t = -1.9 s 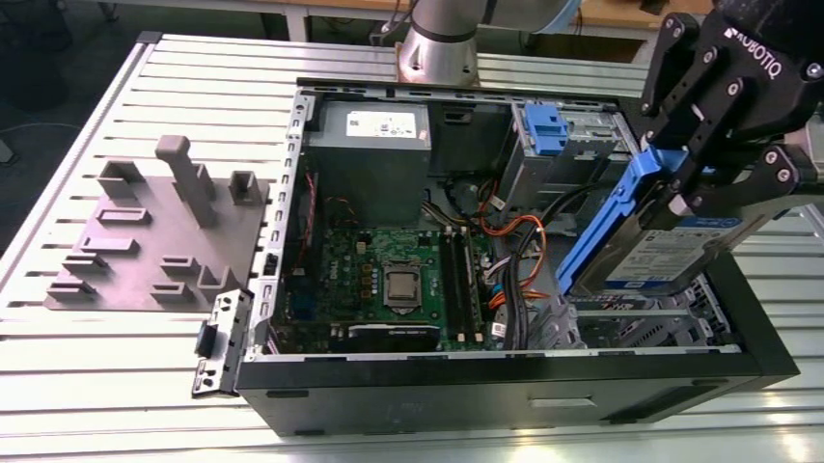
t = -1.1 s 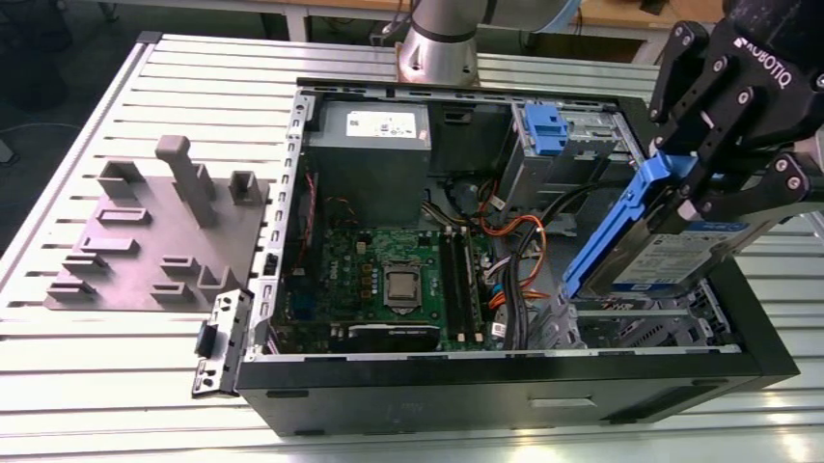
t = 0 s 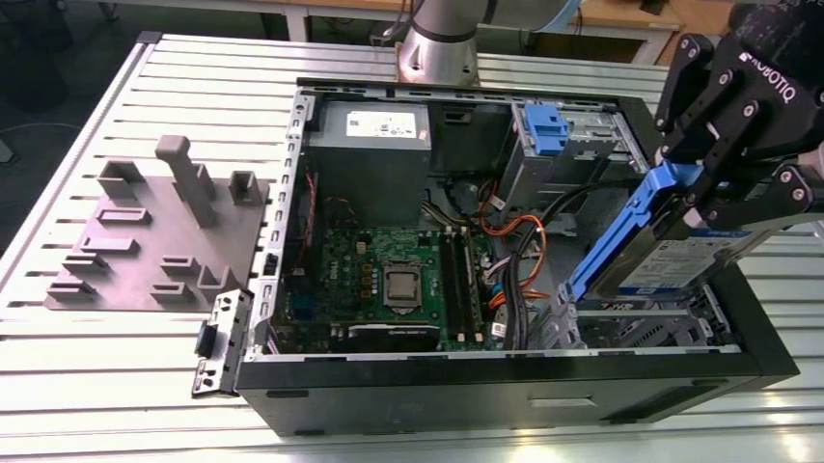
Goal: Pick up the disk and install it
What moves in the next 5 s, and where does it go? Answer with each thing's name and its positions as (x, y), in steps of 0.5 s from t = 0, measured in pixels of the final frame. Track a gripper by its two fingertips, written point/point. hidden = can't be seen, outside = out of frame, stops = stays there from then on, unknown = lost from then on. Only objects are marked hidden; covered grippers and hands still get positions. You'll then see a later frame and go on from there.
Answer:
hard drive in blue caddy: (680, 239) (677, 241) (675, 243) (674, 244) (673, 246) (672, 247) (664, 255) (622, 295) (605, 311) stops
gripper: (656, 198)/(671, 229) (654, 201)/(668, 231) (651, 204)/(665, 234) (648, 207)/(663, 238) (647, 210)/(661, 240) (647, 210)/(661, 240) (647, 210)/(661, 240) (646, 208)/(662, 242) (640, 212)/(657, 250) (635, 220)/(651, 257) (631, 233)/(641, 258)

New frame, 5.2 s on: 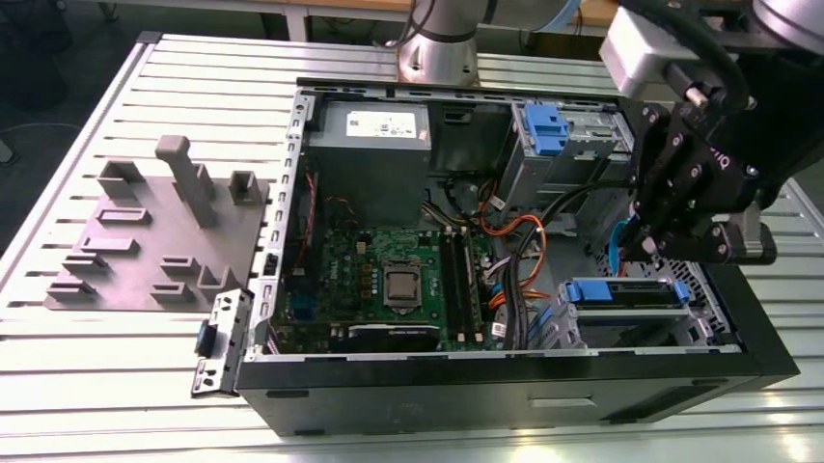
gripper: (630, 240)/(637, 256) (628, 254)/(628, 255) (623, 260)/(623, 261) (618, 266)/(618, 267) (612, 272)/(613, 273) (609, 275)/(610, 276) (609, 276)/(610, 276) (609, 276)/(609, 276) (615, 276)/(615, 276) (632, 276)/(632, 277) (638, 276)/(638, 277)

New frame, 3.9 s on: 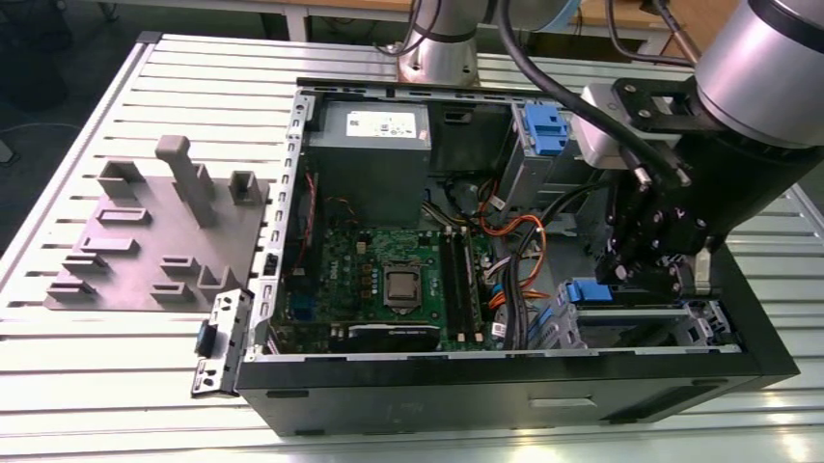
gripper: (611, 276)/(612, 276) (629, 276)/(629, 277) (638, 276)/(638, 277) (638, 276)/(639, 277) (641, 274)/(642, 274) (650, 272)/(651, 273) (662, 269)/(662, 270) (670, 263)/(670, 264) (670, 254)/(670, 255) (670, 244)/(670, 245) (670, 236)/(671, 237)

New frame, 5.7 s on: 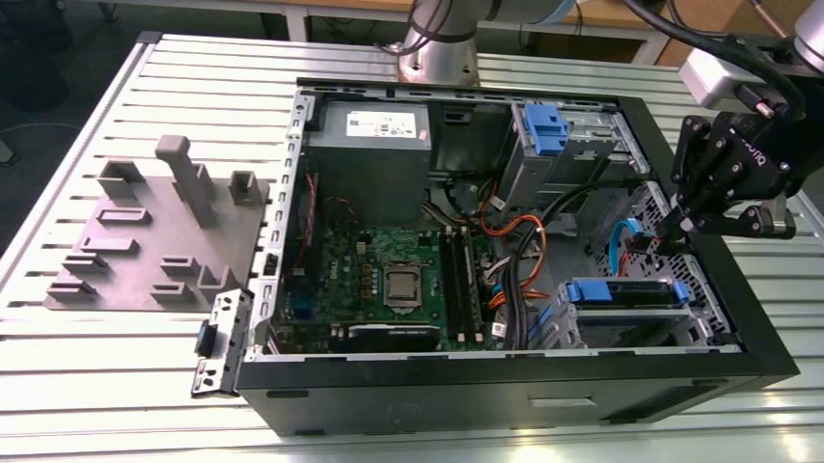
gripper: (670, 232)/(671, 233) (670, 232)/(671, 233) (671, 232)/(671, 233) (671, 232)/(671, 233) (671, 232)/(671, 233) (671, 232)/(672, 233) (670, 228)/(674, 237) (670, 227)/(676, 240) (670, 227)/(682, 251) (668, 232)/(681, 256) (667, 234)/(680, 257)

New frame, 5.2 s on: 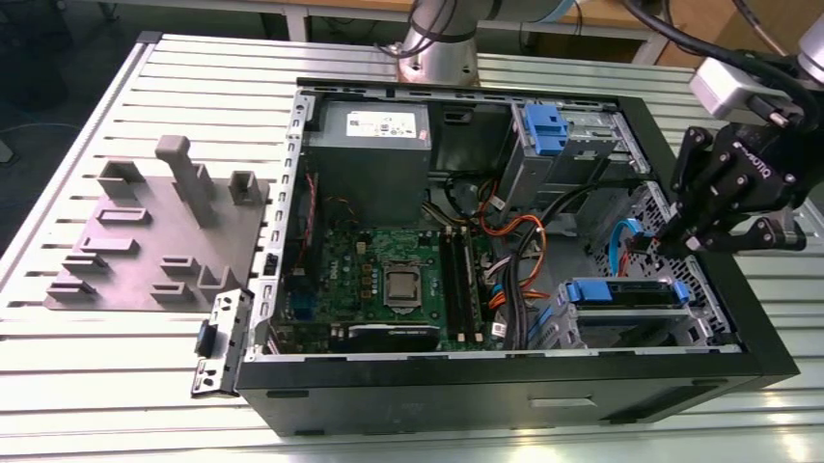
gripper: (668, 236)/(678, 256) (671, 244)/(674, 249) (668, 244)/(671, 249) (662, 244)/(665, 250) (663, 246)/(666, 252) (663, 250)/(666, 256) (665, 258)/(668, 264) (667, 259)/(670, 265) (661, 260)/(664, 266) (660, 268)/(663, 274) (658, 271)/(661, 277)

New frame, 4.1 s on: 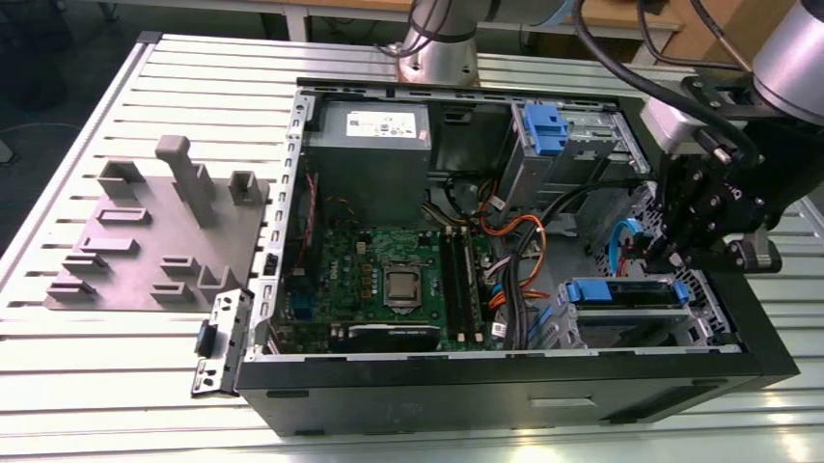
gripper: (660, 261)/(663, 267) (660, 270)/(663, 276) (658, 271)/(661, 277) (657, 272)/(660, 278) (655, 273)/(658, 279) stops

